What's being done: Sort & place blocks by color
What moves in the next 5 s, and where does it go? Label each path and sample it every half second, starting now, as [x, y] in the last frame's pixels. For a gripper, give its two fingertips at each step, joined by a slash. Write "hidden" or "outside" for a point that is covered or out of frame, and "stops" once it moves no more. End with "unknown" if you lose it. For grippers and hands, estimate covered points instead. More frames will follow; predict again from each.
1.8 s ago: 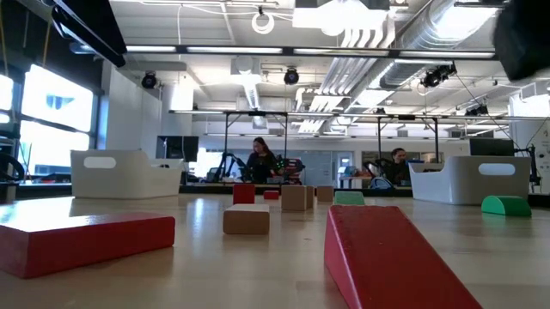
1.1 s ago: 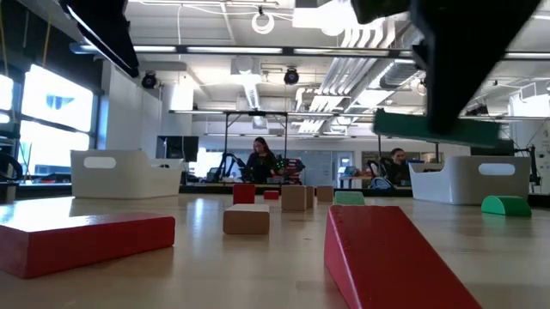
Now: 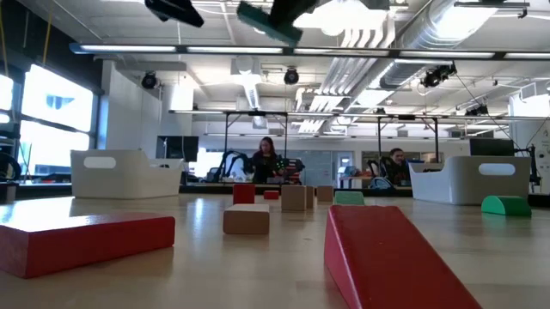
flat green block: [269, 24] [261, 1] [254, 0] [249, 0] [244, 0] [219, 22] [177, 89] [161, 116] [150, 130] hidden hidden
robot's left gripper: [203, 24]/[192, 10] outside outside outside outside [211, 16]/[210, 13] [175, 80]/[174, 81] [159, 105]/[161, 107] [146, 117]/[150, 119] [140, 139]/[144, 142] [138, 150]/[143, 154]
robot's right gripper: [273, 26]/[272, 33] outside outside outside outside outside/[253, 7] [272, 9]/[275, 23] [279, 18]/[283, 28] stops

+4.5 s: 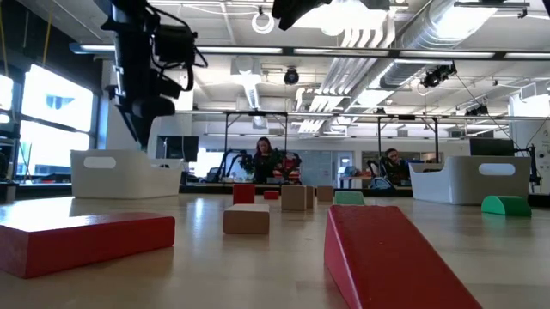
red cube block: [244, 194] [244, 194] [244, 194] [244, 194] [244, 194] [244, 194] [244, 194] [244, 194] [244, 194] [254, 194] [264, 195]
robot's left gripper: [140, 139]/[144, 142] [138, 150]/[143, 154] [139, 146]/[144, 152] [156, 123]/[161, 126] [157, 97]/[161, 93] [143, 74]/[142, 63] stops
robot's right gripper: [277, 20]/[284, 30] [279, 20]/[285, 30] [276, 21]/[283, 30] [274, 27]/[279, 33] [266, 28]/[269, 34] [256, 29]/[258, 40] [248, 102]/[247, 106] [248, 151]/[246, 150] [246, 188]/[245, 181] [239, 192]/[240, 186] [245, 201]/[246, 197]

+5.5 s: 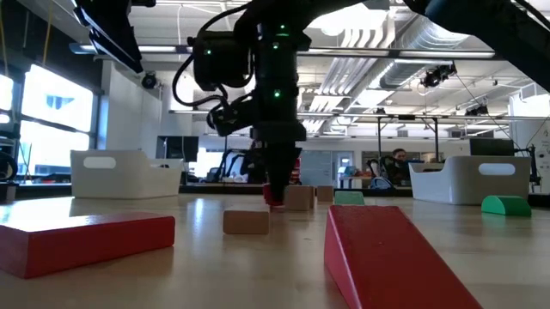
red cube block: [274, 195] [293, 152] [314, 114] [367, 107] [421, 107] [447, 125] [473, 151] [490, 160] hidden hidden hidden
plain wooden cube: [297, 197] [307, 198] [315, 198] stops
robot's right gripper: [282, 199]/[281, 196] [296, 159]/[294, 155] [321, 118]/[320, 112] [380, 122]/[380, 114] [422, 108]/[427, 103] [443, 132]/[452, 128] [467, 156]/[477, 152] [475, 169]/[491, 162] [449, 154]/[465, 148] [425, 139]/[441, 137] [438, 133]/[453, 136]

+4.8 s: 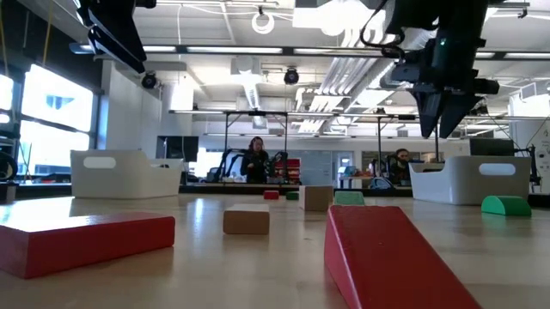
wooden arch block: hidden hidden hidden hidden hidden hidden hidden hidden hidden [454, 126] [391, 101]
robot's left gripper: [144, 71]/[146, 62] [144, 72]/[146, 62] [144, 72]/[146, 62] [144, 72]/[146, 62] [147, 70]/[150, 59] [147, 70]/[150, 59] [147, 70]/[151, 60] [148, 70]/[151, 60] [148, 70]/[151, 60] [161, 61]/[164, 50] [186, 37]/[184, 24]
robot's right gripper: [426, 137]/[442, 138] [467, 125]/[478, 131] [544, 97]/[545, 114] outside outside outside outside outside outside [534, 152]/[522, 161] [387, 116]/[384, 125]

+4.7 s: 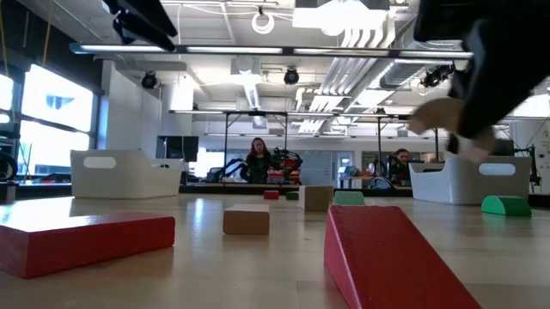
wooden arch block: [454, 126] [349, 85] [318, 64] [286, 42] [284, 35] [283, 32] [283, 33] [279, 37] [275, 41] [252, 44] [151, 40]
robot's left gripper: [175, 49]/[176, 37] [197, 26]/[194, 12] [231, 24]/[227, 9] [239, 3]/outside [240, 10]/outside [262, 43]/[254, 18] [275, 33]/[269, 9] [281, 24]/[279, 5] [280, 21]/[278, 10] [266, 45]/[263, 36] [195, 55]/[187, 44]
robot's right gripper: [460, 137]/[453, 146] [347, 95]/[345, 104] [294, 59]/[293, 68] [281, 50]/[281, 58] [277, 39]/[277, 49] [278, 39]/[278, 49] [278, 41]/[278, 50] [272, 33]/[274, 43] [272, 33]/[274, 44] [271, 28]/[275, 48] [273, 34]/[278, 54]

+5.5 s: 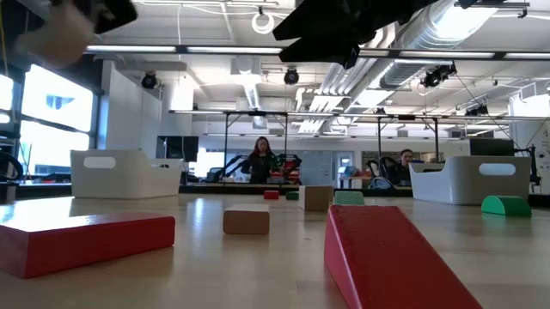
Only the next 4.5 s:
wooden arch block: [57, 37] [0, 27] hidden hidden hidden hidden hidden hidden hidden hidden
robot's left gripper: [90, 29]/[71, 11] outside outside outside outside outside outside [30, 88]/outside [123, 90]/[109, 90] [141, 93]/[135, 94]
robot's right gripper: [273, 37]/[279, 57] [273, 39]/[280, 58] [273, 39]/[280, 58] [273, 40]/[280, 58] [287, 77]/[299, 95] [311, 106]/[325, 124] [350, 135]/[365, 153] [383, 141]/[399, 159] [469, 160]/[486, 175] [547, 152]/outside

